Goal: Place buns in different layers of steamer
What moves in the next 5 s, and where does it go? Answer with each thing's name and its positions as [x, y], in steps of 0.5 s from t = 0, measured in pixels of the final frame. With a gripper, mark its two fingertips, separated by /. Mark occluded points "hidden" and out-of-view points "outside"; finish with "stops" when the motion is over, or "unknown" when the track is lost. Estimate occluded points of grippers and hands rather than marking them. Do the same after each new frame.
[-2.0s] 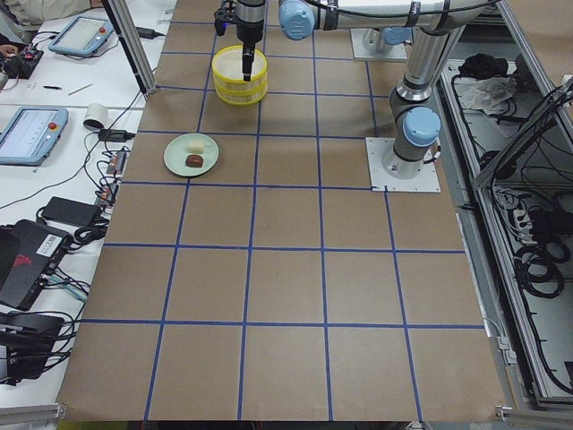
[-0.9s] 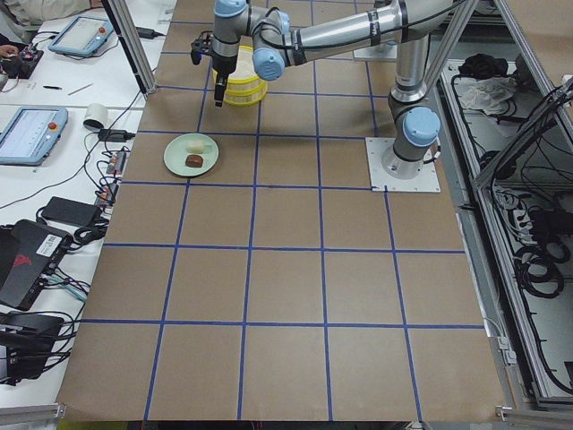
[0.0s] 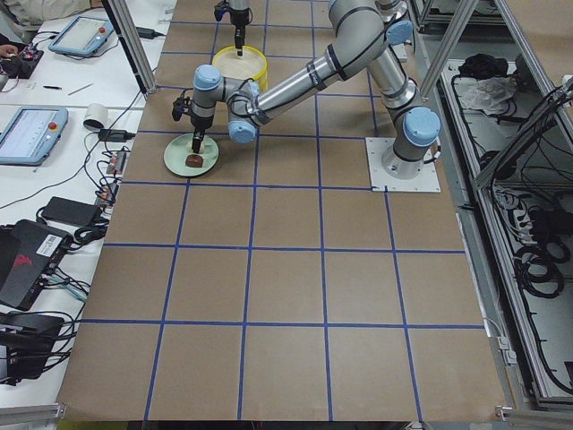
white bun: [195, 146] [195, 146] [195, 146] [195, 146] [196, 144] [204, 119] [212, 95] [222, 80] [234, 79] [241, 80] [241, 83]
yellow steamer layer: [239, 69] [240, 58] [241, 47] [246, 32] [252, 15] [252, 14] [252, 12] [252, 12] [252, 12] [252, 12] [250, 20]
robot's left gripper: [197, 151]/[201, 134] [189, 151]/[195, 134] [192, 153]/[197, 136] [192, 153]/[197, 138] [195, 149]/[197, 144] [194, 138]/[195, 136] [202, 99]/[202, 98] [223, 77]/[223, 75] [237, 75]/[236, 73] [241, 78]/[236, 63] [229, 84]/[227, 66]
robot's right gripper: [241, 57]/[244, 48] [242, 55]/[243, 52] [243, 43]/[244, 42] [249, 11]/[250, 10] outside stops

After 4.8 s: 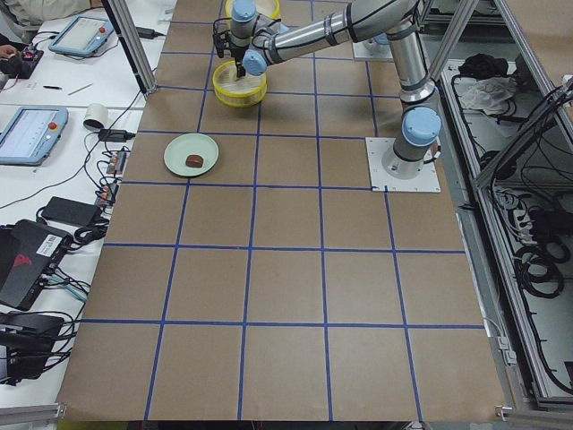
brown bun: [194, 161] [194, 161] [194, 161] [194, 161] [194, 160] [194, 159] [193, 153] [196, 130] [204, 94] [215, 80] [227, 75]
yellow steamer layer: [252, 12] [248, 28] [243, 44] [240, 57] [239, 61] [239, 65] stops
robot's left gripper: [240, 77]/[234, 59] [215, 97]/[216, 79] [196, 130]/[199, 112] [196, 156]/[200, 138] [198, 166]/[203, 148] [198, 169]/[202, 153] [197, 160]/[199, 155] [199, 141]/[200, 138] [207, 104]/[207, 102] [227, 70]/[227, 68] [243, 59]/[242, 57]
robot's right gripper: outside [254, 4]/[254, 2] [249, 25]/[250, 24] [246, 47]/[246, 46] [245, 53]/[246, 52] [246, 53]/[246, 52] [246, 54]/[246, 53] [246, 55]/[247, 53] [244, 46]/[248, 37] [261, 9]/outside [266, 3]/outside

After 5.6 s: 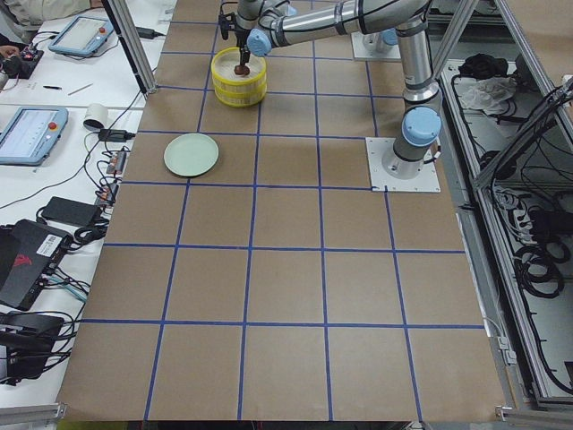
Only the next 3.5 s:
robot's left gripper: [243, 65]/[240, 49] [232, 72]/[231, 54] [222, 93]/[222, 76] [241, 88]/[241, 71] [266, 81]/[266, 62] stops

